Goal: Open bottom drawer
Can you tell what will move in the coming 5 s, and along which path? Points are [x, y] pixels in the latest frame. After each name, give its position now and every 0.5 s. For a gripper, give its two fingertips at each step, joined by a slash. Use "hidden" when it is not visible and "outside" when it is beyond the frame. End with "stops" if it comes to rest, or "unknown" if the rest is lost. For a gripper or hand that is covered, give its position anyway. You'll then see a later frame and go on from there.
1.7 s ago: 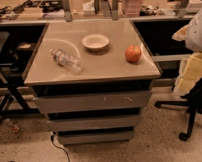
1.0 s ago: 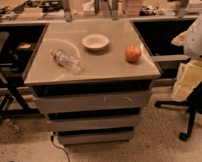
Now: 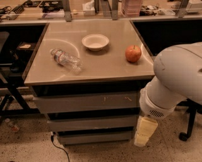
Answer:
robot gripper with yellow fingers: [139, 144]/[142, 92] [138, 145]/[141, 93] [133, 147]/[136, 98] [126, 150]/[130, 106] [119, 152]/[124, 113] [117, 156]/[123, 120] [115, 160]/[121, 127] [114, 161]/[120, 132] [115, 161]/[122, 132] [116, 161]/[124, 132] [118, 160]/[126, 132]

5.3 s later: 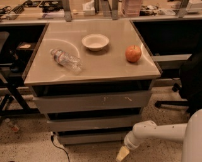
gray drawer: [96, 135] [96, 135] [96, 135] [96, 135] [96, 135] [96, 135] [96, 136] [96, 138] [96, 141] stops
robot gripper with yellow fingers: [118, 160]/[126, 132] [115, 156]/[124, 130] [114, 154]/[123, 129] [114, 151]/[122, 128] [114, 149]/[122, 127] [113, 150]/[120, 128] [113, 151]/[120, 130] [114, 155]/[121, 134] [117, 161]/[123, 139] [116, 160]/[122, 137] [114, 159]/[120, 137]

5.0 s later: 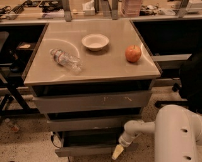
gray drawer: [96, 142] [96, 142] [96, 142] [96, 143] [97, 146] [97, 146] [97, 146] [97, 147] [97, 149] stops
robot gripper with yellow fingers: [114, 159]/[120, 137] [113, 159]/[119, 138] [114, 161]/[120, 140] [116, 161]/[121, 143] [118, 161]/[123, 145] [117, 161]/[122, 145] [117, 161]/[122, 145] [122, 161]/[127, 148] [128, 161]/[133, 153] [126, 161]/[131, 152] [123, 161]/[128, 149]

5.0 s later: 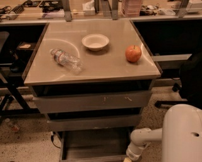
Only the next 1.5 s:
robot gripper with yellow fingers: [123, 161]/[128, 149] [122, 161]/[126, 151] [122, 161]/[126, 152] [124, 161]/[129, 157]

